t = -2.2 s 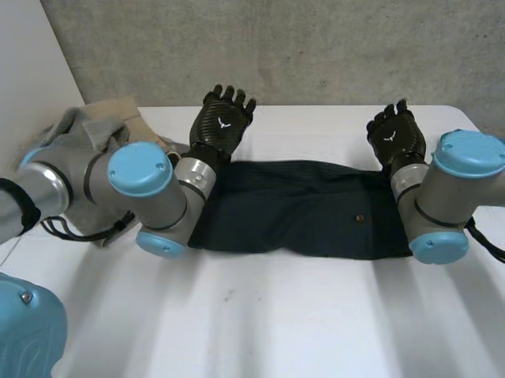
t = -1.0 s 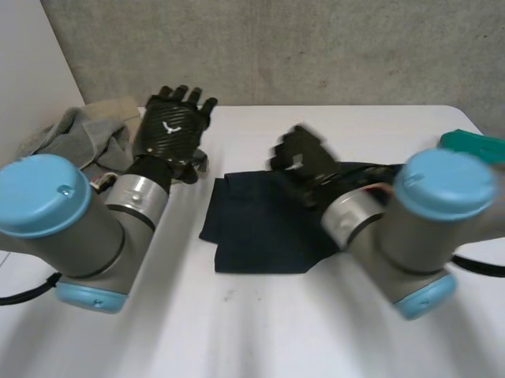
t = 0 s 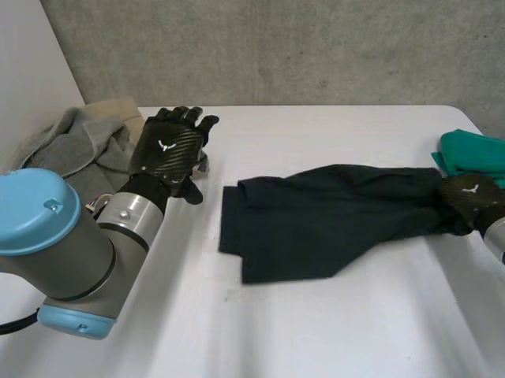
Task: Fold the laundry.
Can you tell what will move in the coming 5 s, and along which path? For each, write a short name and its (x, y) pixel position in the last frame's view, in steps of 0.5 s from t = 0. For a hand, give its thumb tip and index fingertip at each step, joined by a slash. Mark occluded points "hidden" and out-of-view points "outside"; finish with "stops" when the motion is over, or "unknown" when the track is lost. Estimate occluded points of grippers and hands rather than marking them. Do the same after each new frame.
dark navy shorts: (327, 217) (321, 222) (312, 235) (312, 235) (312, 237) (310, 236) (301, 229) (292, 222) (327, 178) (467, 89) (472, 157)
left robot hand: (198, 200)/(216, 119) (196, 208)/(215, 127) (262, 157)/(289, 69) (286, 235)/(309, 167) (284, 218)/(321, 142) (283, 205)/(332, 122) (288, 206)/(337, 124) (293, 208)/(343, 125) (285, 193)/(340, 115) (296, 179)/(348, 87) (301, 185)/(357, 90)
right robot hand: (448, 220)/(439, 197) (280, 217)/(272, 197) (346, 193)/(324, 108) (344, 238)/(325, 176) (362, 232)/(335, 166) (373, 228)/(340, 162) (354, 232)/(326, 178) (335, 236)/(312, 195) (331, 213)/(311, 172) outside outside

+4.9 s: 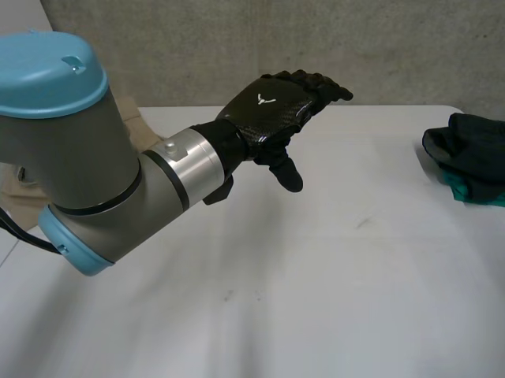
grey towel: (96, 173) (96, 173) (96, 173) (181, 155) (266, 180) (308, 228) (308, 228) (309, 225) (335, 128) (319, 120) (305, 138)
left robot hand: (297, 188)/(351, 97) (315, 171)/(379, 62) (96, 161)/(118, 104) (176, 127)/(188, 100) (225, 137)/(243, 93) (224, 191)/(248, 130) (224, 203)/(250, 164) (207, 165)/(230, 128) (164, 58)/(173, 32) (201, 167)/(212, 110) (134, 130)/(137, 95)
right robot hand: outside outside (398, 201)/(356, 132) (421, 210)/(389, 137) (431, 219)/(402, 144) (415, 239)/(382, 170) (372, 208)/(332, 153) (347, 176)/(328, 154) (418, 25)/(408, 5) (402, 11)/(387, 0) outside

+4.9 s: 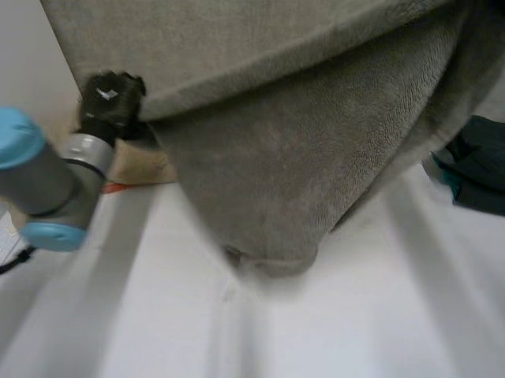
grey towel: (316, 126) (282, 132) (288, 41) (271, 185) (288, 246) (276, 226) (275, 226) (274, 226) (296, 230) (318, 234) (330, 238)
left robot hand: (144, 130)/(144, 96) (108, 98)/(116, 68) (95, 8)/(103, 0) (148, 217)/(158, 187) (122, 295)/(146, 264) (147, 217)/(158, 191) (154, 199)/(166, 161) (162, 180)/(174, 130) (170, 185)/(184, 127) (178, 189)/(194, 124) (184, 193)/(202, 122)
right robot hand: outside (489, 113)/(469, 79) outside (417, 216)/(397, 186) (481, 276)/(447, 244) (410, 197)/(394, 172) (397, 191)/(380, 152) (383, 186)/(366, 132) (420, 193)/(402, 149) (456, 199)/(438, 166) (469, 206)/(451, 181)

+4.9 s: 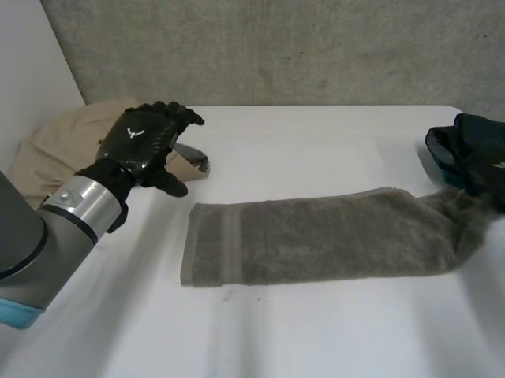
grey towel: (335, 238) (306, 239) (277, 240) (253, 241) (245, 246) (243, 246) (241, 246) (238, 242) (265, 192) (401, 57) (433, 86)
left robot hand: (184, 193)/(202, 122) (186, 193)/(203, 120) (188, 193)/(205, 119) (198, 197)/(213, 122) (235, 216)/(248, 146) (243, 214)/(267, 143) (251, 211)/(286, 139) (257, 209)/(300, 135) (250, 198)/(291, 124) (239, 166)/(275, 85) (244, 156)/(280, 67)
right robot hand: (485, 205)/(467, 180) (403, 210)/(385, 186) (320, 216)/(303, 193) (261, 223)/(243, 192) (293, 233)/(274, 159) (282, 254)/(259, 184) (272, 275)/(245, 210) (262, 285)/(233, 227) (288, 217)/(266, 177) (418, 61)/(407, 28) outside

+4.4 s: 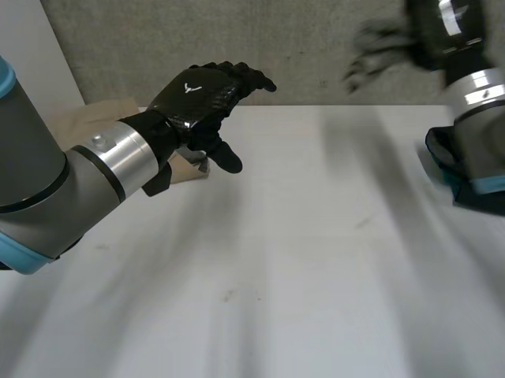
grey towel: (395, 51) (427, 80) (459, 109) (484, 132) stops
khaki shorts: (96, 158) (96, 158) (96, 158) (96, 158) (96, 158) (96, 158) (98, 154) (174, 165) (207, 199) (240, 232) (270, 228)
left robot hand: (238, 169)/(275, 89) (243, 158)/(279, 71) (248, 148)/(283, 53) (237, 141)/(269, 46) (160, 145)/(179, 84) (103, 142)/(106, 102) (99, 172)/(107, 142) (216, 163)/(234, 130) (192, 216)/(209, 169) (168, 270)/(183, 209) (149, 246)/(163, 190)
right robot hand: (418, 61)/(407, 28) outside outside outside outside (410, 223)/(380, 151) (413, 225)/(383, 154) (428, 219)/(403, 145) (368, 213)/(344, 159) (307, 208)/(285, 174) (312, 179)/(290, 152)

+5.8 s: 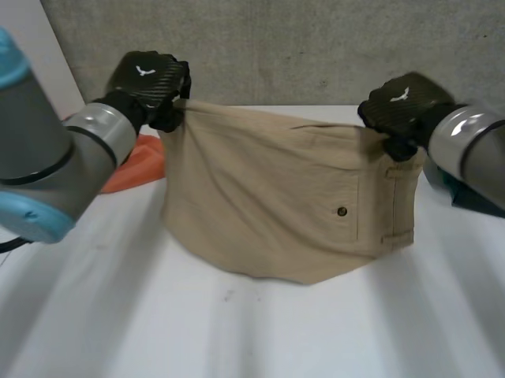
khaki shorts: (288, 193) (284, 61) (286, 168) (288, 242) (288, 187) (303, 97) (290, 204) (297, 257) (294, 260) stops
left robot hand: (177, 124)/(187, 94) outside outside (179, 310)/(208, 268) (199, 130)/(213, 94) outside (190, 253)/(208, 216) (189, 309)/(214, 270) (213, 238)/(231, 205) (230, 199)/(244, 170) (230, 205)/(245, 176)
right robot hand: (388, 150)/(363, 120) outside outside (413, 279)/(378, 248) (396, 158)/(376, 132) outside (391, 248)/(368, 217) (418, 322)/(384, 288) (407, 317)/(377, 282) (401, 314)/(373, 280) (402, 314)/(373, 280)

